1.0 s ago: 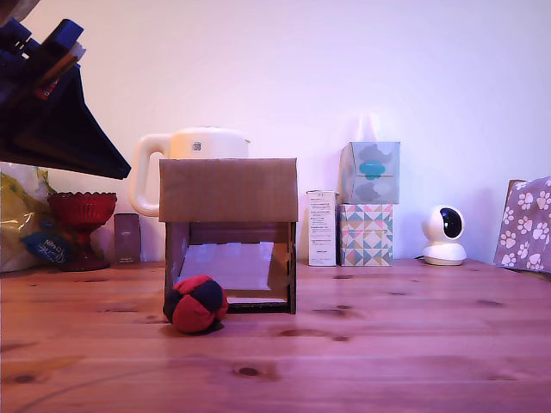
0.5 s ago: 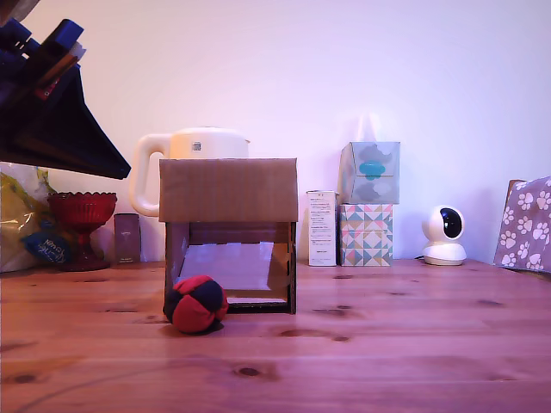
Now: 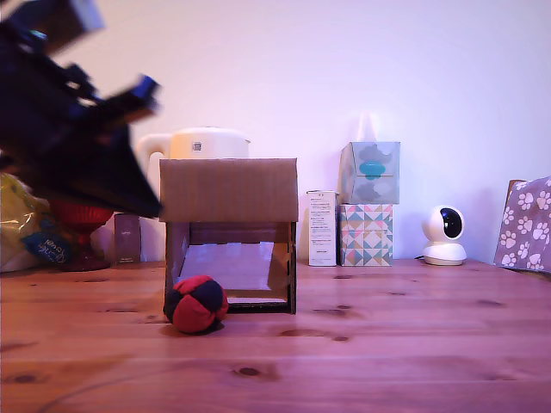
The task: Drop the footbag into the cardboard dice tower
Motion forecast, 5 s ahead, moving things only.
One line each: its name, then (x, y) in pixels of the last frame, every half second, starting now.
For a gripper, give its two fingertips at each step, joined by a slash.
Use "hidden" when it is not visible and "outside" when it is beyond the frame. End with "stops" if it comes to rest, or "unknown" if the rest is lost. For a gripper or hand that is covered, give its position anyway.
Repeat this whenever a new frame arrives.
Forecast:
red and black footbag: (195, 304) (195, 304) (195, 304) (190, 281) (177, 225) (164, 170) (164, 103) (203, 76) (231, 113) (223, 153) (218, 215)
black robot gripper: (153, 216)/(161, 210) (164, 238)/(205, 234) (158, 279)/(220, 281) (152, 282)/(212, 285) (146, 226)/(200, 229) (139, 171)/(188, 172) (144, 106)/(187, 106) (184, 81)/(220, 75) (214, 112)/(246, 113) (206, 139)/(240, 142) (203, 144)/(226, 144)

